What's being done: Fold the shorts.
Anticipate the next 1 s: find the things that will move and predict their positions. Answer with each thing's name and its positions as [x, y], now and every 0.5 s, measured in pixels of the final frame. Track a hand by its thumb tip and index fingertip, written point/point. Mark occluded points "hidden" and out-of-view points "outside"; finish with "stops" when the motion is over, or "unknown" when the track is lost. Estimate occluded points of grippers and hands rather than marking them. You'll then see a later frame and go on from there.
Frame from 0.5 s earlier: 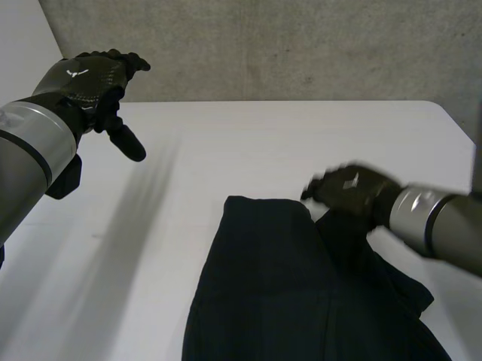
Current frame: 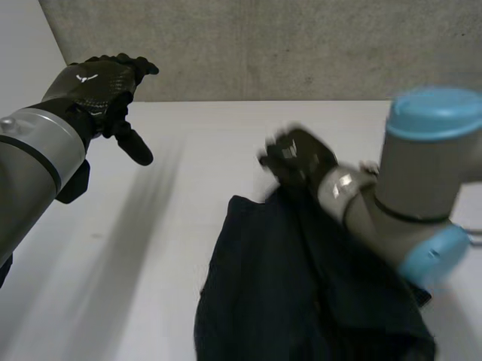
dark navy shorts: [309, 282] [255, 188] [255, 188]
left robot hand: [147, 160]/[156, 71] [146, 156]/[154, 67] [166, 229]/[182, 171]
right robot hand: [280, 181]/[261, 160] [275, 129]/[257, 83] [328, 239]/[304, 183]

